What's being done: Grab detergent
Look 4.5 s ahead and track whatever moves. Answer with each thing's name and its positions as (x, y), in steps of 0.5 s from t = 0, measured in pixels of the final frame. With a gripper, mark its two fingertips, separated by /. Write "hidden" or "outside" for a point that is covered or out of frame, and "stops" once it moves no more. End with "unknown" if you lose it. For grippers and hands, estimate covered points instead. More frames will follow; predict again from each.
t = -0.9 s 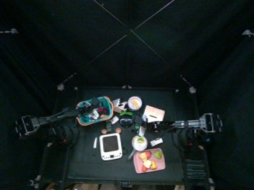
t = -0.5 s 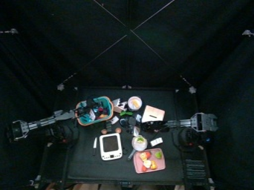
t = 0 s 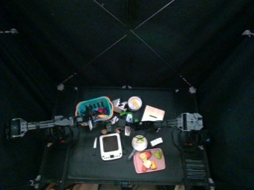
robot's left gripper: (104, 114)/(106, 122) (100, 120)/(101, 129) stops
robot's right gripper: (117, 129)/(118, 120) (113, 125)/(115, 116) (112, 124)/(114, 116) (113, 126)/(115, 117) (112, 125)/(114, 117) (114, 127)/(116, 119) (113, 126)/(115, 117) stops

